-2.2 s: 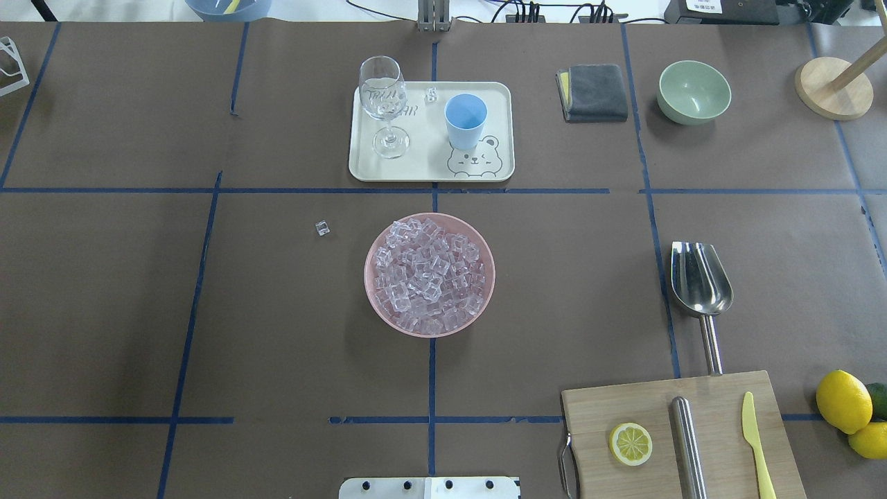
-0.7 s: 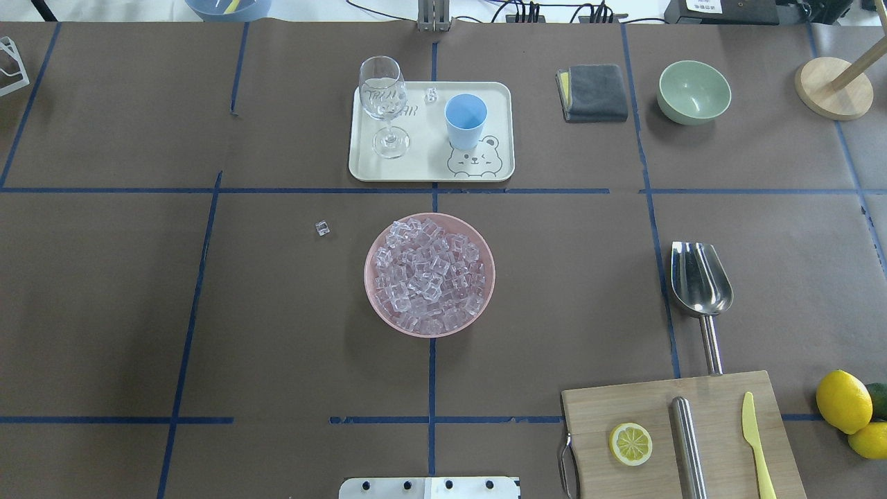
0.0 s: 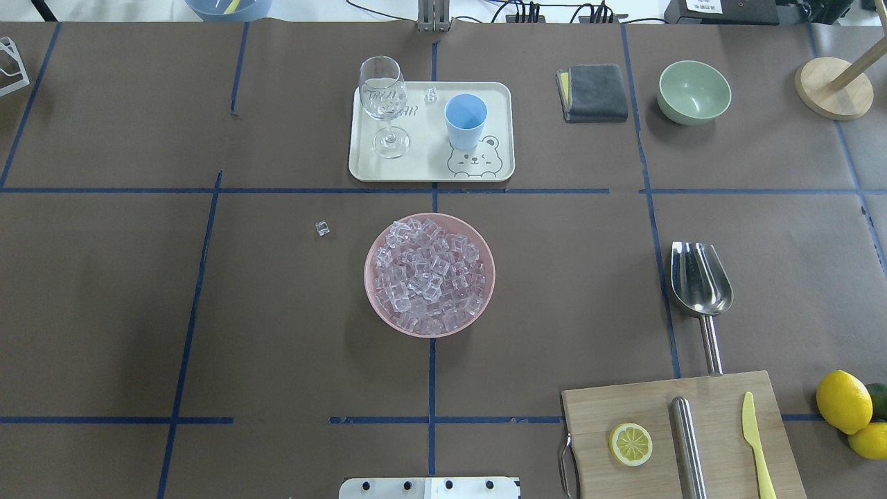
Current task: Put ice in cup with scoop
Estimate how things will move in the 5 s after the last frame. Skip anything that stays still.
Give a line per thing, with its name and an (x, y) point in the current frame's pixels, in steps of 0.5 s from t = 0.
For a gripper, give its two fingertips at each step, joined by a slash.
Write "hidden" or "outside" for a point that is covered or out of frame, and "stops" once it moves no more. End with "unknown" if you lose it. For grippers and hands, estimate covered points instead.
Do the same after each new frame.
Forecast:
robot's left gripper: outside outside (17, 92)/(43, 130) (180, 163)/(186, 207) (260, 206)/(257, 253) (310, 226)/(305, 275) (342, 239)/(340, 289) (367, 262)/(367, 311) (379, 268)/(380, 318) stops
robot's right gripper: outside outside (860, 207)/outside (802, 216)/(850, 202) (747, 220)/(798, 211) (737, 218)/(788, 209) (735, 218)/(786, 210) (727, 220)/(779, 214) (689, 252)/(744, 254) (680, 310)/(736, 315) (684, 342)/(735, 346)

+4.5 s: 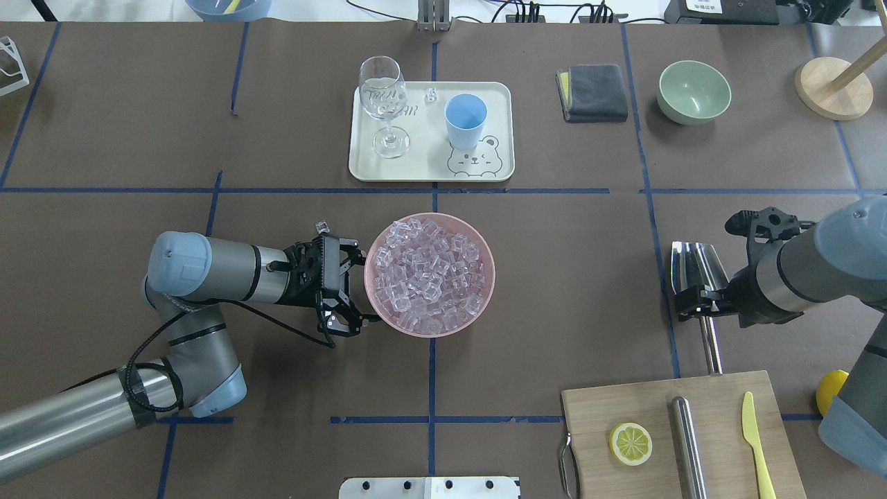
metal ice scoop: (703, 294) (703, 294) (703, 294) (697, 293) (678, 287) (645, 276) (616, 266) (591, 268) (552, 277) (521, 289) (502, 292)
robot's right gripper: (681, 314)/(737, 320) (684, 344)/(735, 347) (690, 353)/(723, 355) (697, 354)/(710, 355) (684, 354)/(697, 353) (657, 339)/(668, 335) (650, 336)/(660, 329) (642, 337)/(650, 328) (607, 336)/(616, 326) (594, 343)/(602, 330) (577, 342)/(586, 329)

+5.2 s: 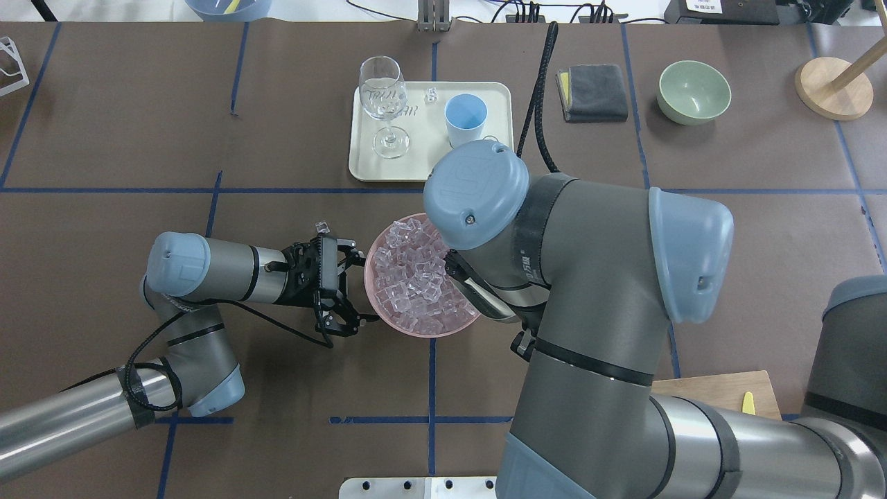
metal ice scoop: (495, 291) (481, 289) (473, 287) (465, 287) (450, 284) (435, 283) (425, 281) (423, 284) (424, 282) (428, 278) (442, 250)
pink bowl of ice: (430, 274) (430, 274) (430, 275) (431, 276) (431, 276) (428, 275) (423, 271) (424, 268) (427, 261) stops
robot's right gripper: (570, 340)/(579, 327) (549, 340)/(558, 328) (555, 344)/(563, 331) (551, 350)/(559, 337) (532, 342)/(540, 330) (512, 335)/(520, 323) (501, 329)/(508, 318) (492, 325)/(499, 313) (486, 322)/(494, 311) (496, 323)/(503, 312) (507, 307)/(515, 296)

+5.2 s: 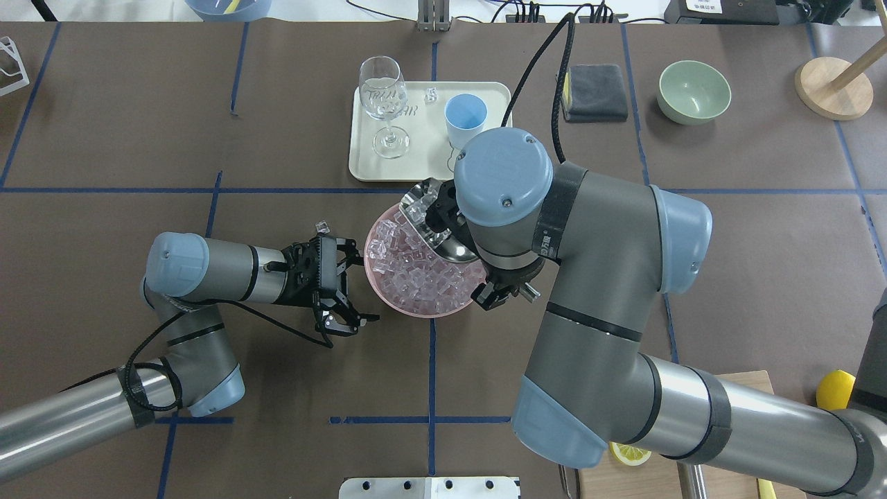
metal ice scoop: (450, 231) (472, 186) (494, 140) hidden hidden hidden hidden hidden hidden hidden hidden
robot's right gripper: (513, 288)/(522, 278) (539, 233)/(550, 224) (546, 189)/(556, 181) (560, 165)/(569, 156) (581, 160)/(590, 149) (585, 157)/(594, 146) (583, 154)/(592, 143) (583, 154)/(592, 143) (583, 154)/(592, 143) (579, 151)/(588, 140) (578, 126)/(589, 116)

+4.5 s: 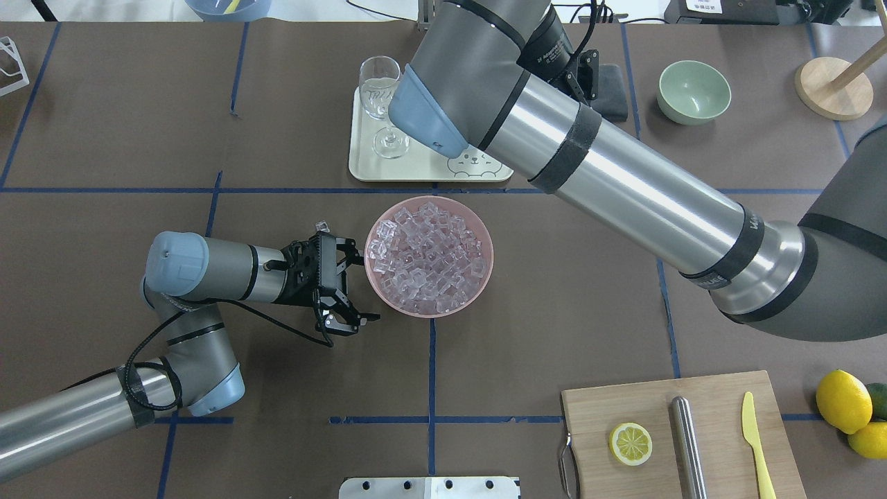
metal ice scoop: hidden hidden hidden hidden (686, 153) (702, 209) (713, 258) (710, 277) (706, 290) (702, 293) (699, 295)
robot's left gripper: (376, 267)/(378, 317) (372, 261)/(374, 310) (361, 240)/(366, 288) stops
robot's right gripper: (579, 149)/(588, 138) (579, 123)/(590, 114) (588, 122)/(601, 114) (646, 178)/(661, 173) (709, 237)/(725, 234) (709, 288)/(723, 287) (719, 334)/(734, 334) (713, 353)/(726, 353) (709, 360)/(721, 360) (705, 363)/(718, 362) (700, 364)/(723, 364)

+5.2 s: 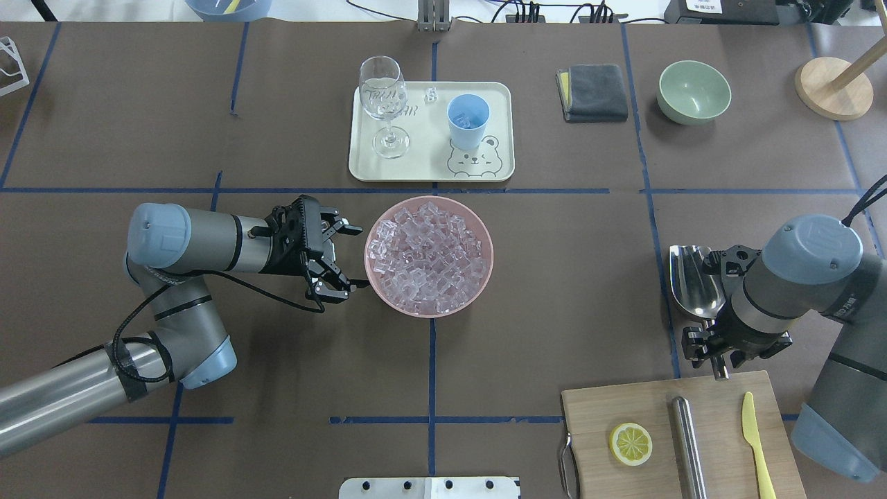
robot's left gripper: (361, 236)/(367, 284) (361, 236)/(366, 284) (356, 227)/(362, 275) (340, 206)/(347, 254) (301, 179)/(309, 224) (198, 126)/(217, 165) (29, 77)/(64, 107) outside outside outside outside
robot's right gripper: (695, 363)/(728, 363) (664, 323)/(719, 324) (709, 247)/(765, 241) (844, 214)/outside outside outside outside outside outside outside outside

